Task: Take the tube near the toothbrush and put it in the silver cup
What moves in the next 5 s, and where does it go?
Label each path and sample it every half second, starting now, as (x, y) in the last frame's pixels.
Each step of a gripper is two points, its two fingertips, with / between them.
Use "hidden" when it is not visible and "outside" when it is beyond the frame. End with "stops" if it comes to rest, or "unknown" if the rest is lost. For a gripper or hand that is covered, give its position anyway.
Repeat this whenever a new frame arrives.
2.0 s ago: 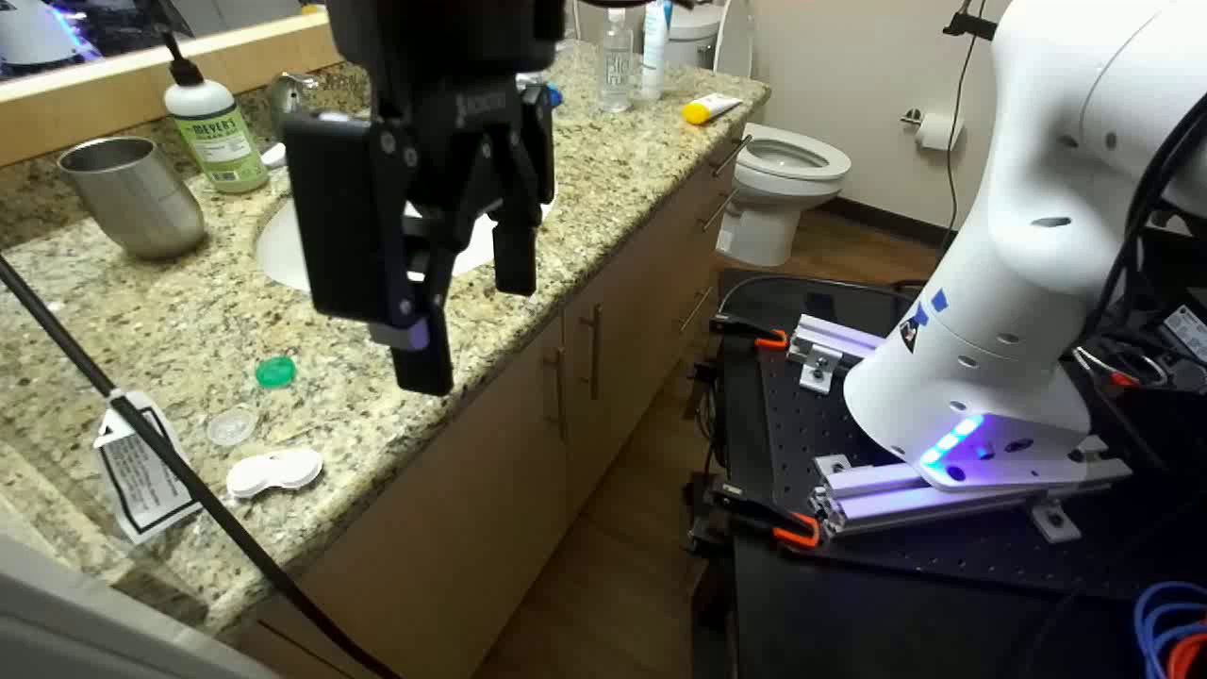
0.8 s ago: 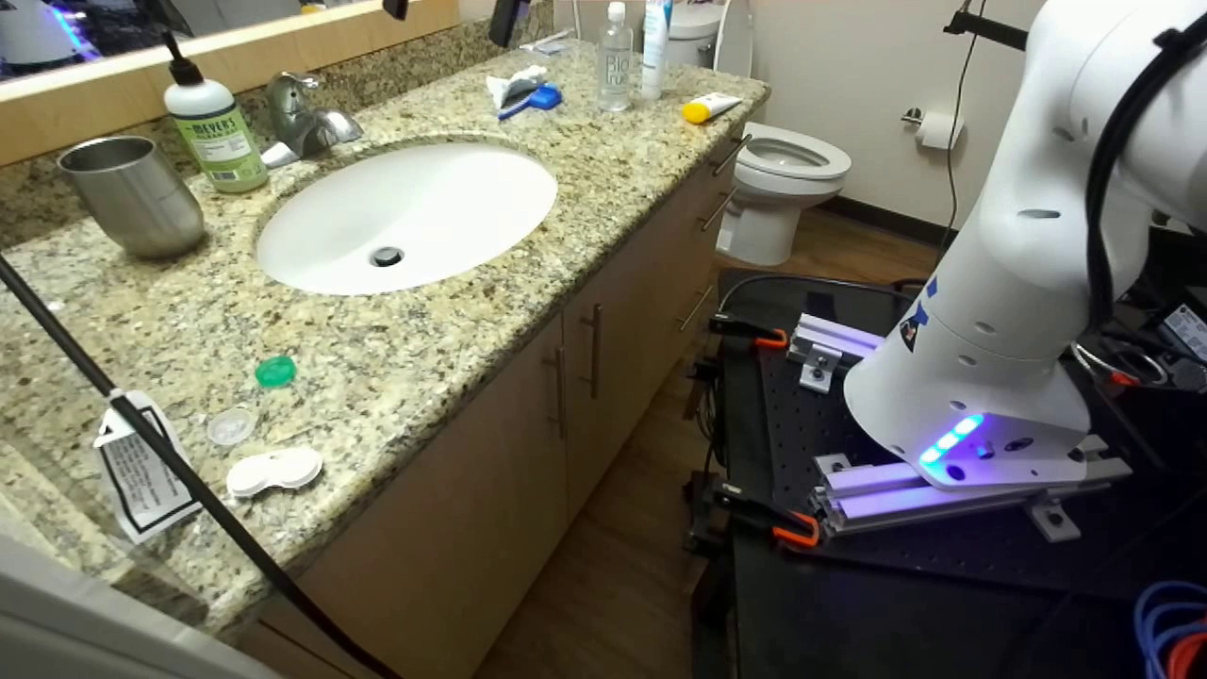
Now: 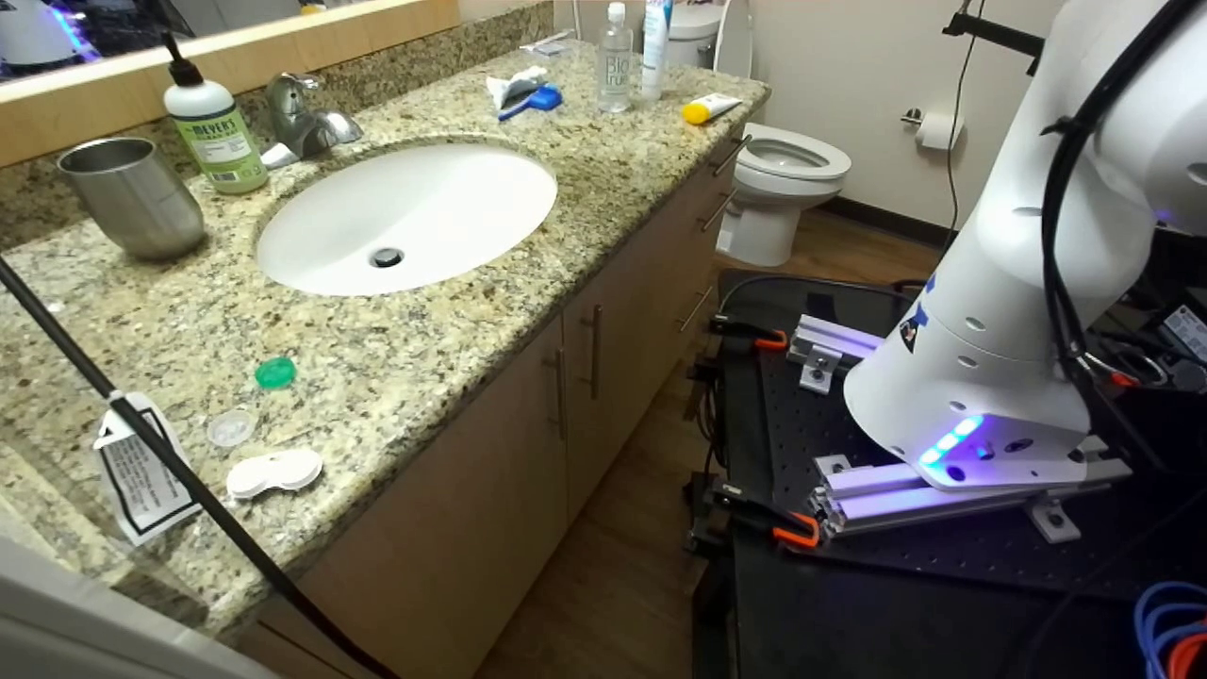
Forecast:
gripper: outside outside outside (512, 35)/(471, 4) (514, 58)/(475, 33) (530, 75)/(487, 59) (530, 80)/(488, 65) (531, 97)/(495, 84) (523, 96)/(507, 90) (513, 86)/(509, 85) outside

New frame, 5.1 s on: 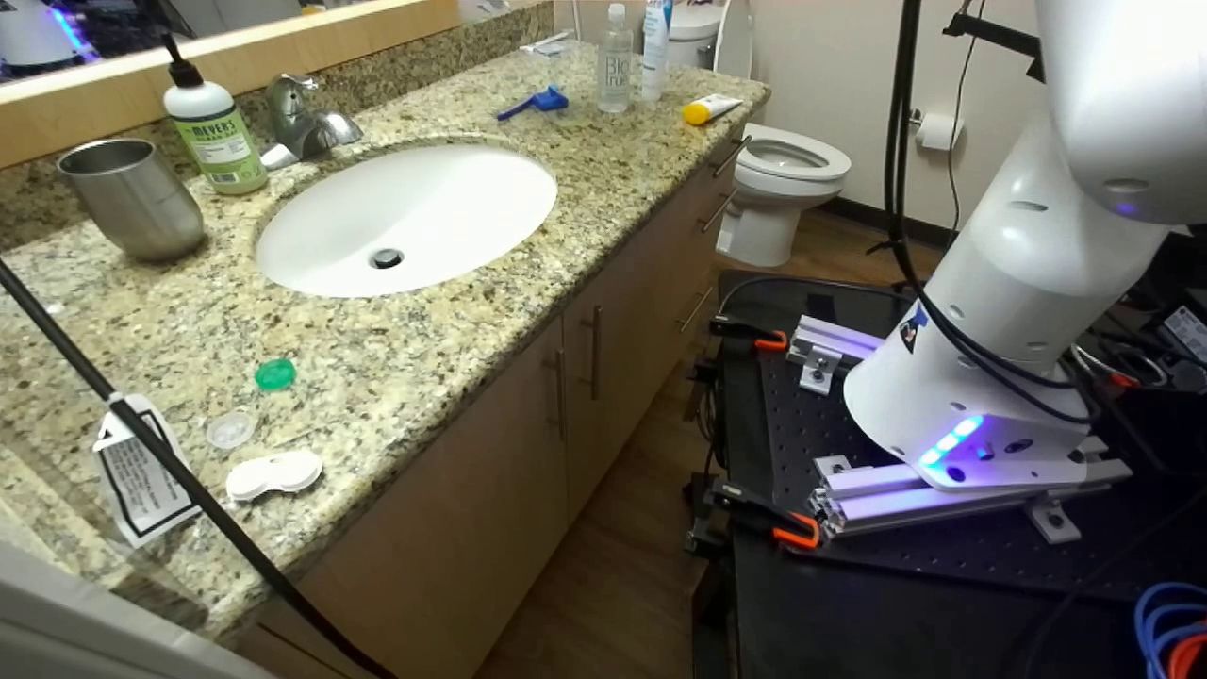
white toothpaste tube: hidden hidden (466, 4) hidden hidden (104, 72) hidden hidden hidden (73, 25) (62, 56)
gripper: outside outside outside outside outside (92, 20)/(84, 18) (6, 63)/outside outside outside outside (32, 4)/(31, 2)

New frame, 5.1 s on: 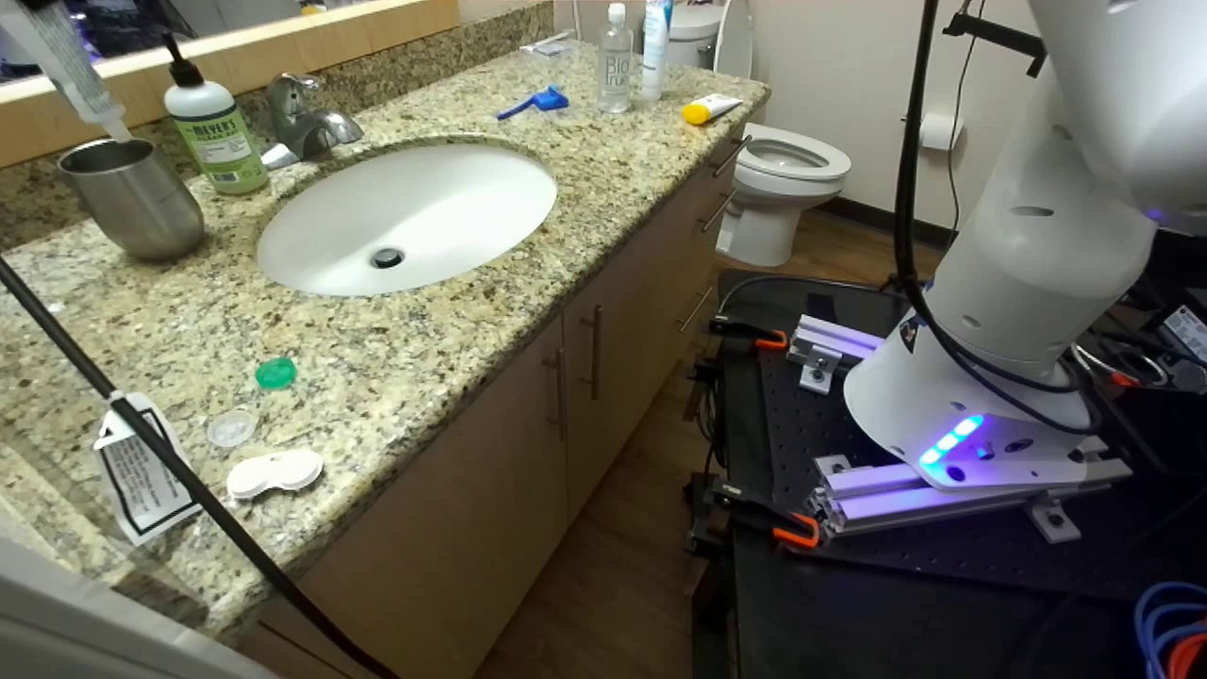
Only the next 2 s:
white toothpaste tube: (60, 60) (63, 76) (82, 104) (83, 115) (83, 162)
gripper: (29, 10)/(28, 8) (34, 34)/(32, 32) (53, 63)/(50, 61) (64, 71)/(55, 60) (64, 42)/(47, 21)

